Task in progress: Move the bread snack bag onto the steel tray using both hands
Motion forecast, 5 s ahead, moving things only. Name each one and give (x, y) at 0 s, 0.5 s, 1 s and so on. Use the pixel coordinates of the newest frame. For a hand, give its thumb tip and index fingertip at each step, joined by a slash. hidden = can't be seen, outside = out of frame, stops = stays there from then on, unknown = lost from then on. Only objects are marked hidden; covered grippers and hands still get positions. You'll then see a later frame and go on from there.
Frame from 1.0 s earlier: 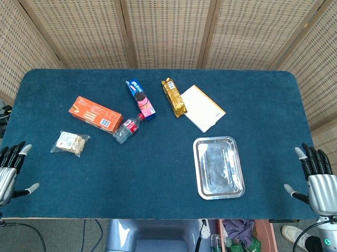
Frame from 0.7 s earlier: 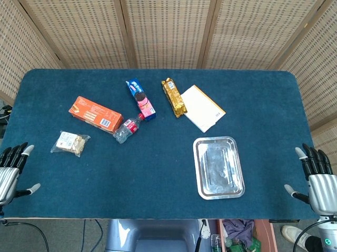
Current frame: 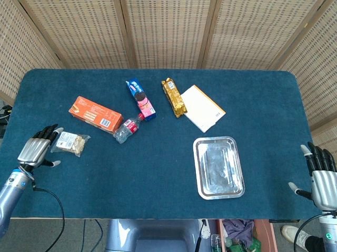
clear bread snack bag: (70, 143) (73, 144) (77, 139) (140, 157) (161, 167) (161, 167) (161, 167) (161, 167) (161, 167) (160, 162) (196, 159)
left robot hand: (60, 162)/(63, 129) (68, 155)/(72, 133) (73, 150)/(75, 128) (131, 165)/(142, 144) (152, 172)/(172, 142) (82, 157)/(86, 120) (38, 161)/(29, 120) (29, 166)/(17, 127) (30, 166)/(18, 127) (29, 166)/(17, 127) (33, 166)/(22, 127)
right robot hand: (289, 183)/(301, 145) (291, 181)/(303, 143) (291, 182)/(304, 144) (289, 182)/(302, 143) (290, 181)/(303, 142) (259, 179)/(256, 143) (217, 186)/(197, 157) (183, 186)/(158, 166) (168, 180)/(145, 160) (160, 174)/(142, 153) (195, 169)/(178, 150)

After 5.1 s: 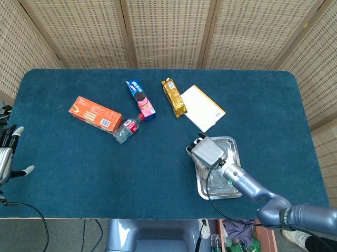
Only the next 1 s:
left robot hand: (34, 166)/(23, 127) (38, 167)/(29, 128) (37, 174)/(24, 134)
right robot hand: (204, 167)/(187, 150) (215, 173)/(192, 145) (242, 174)/(230, 138)

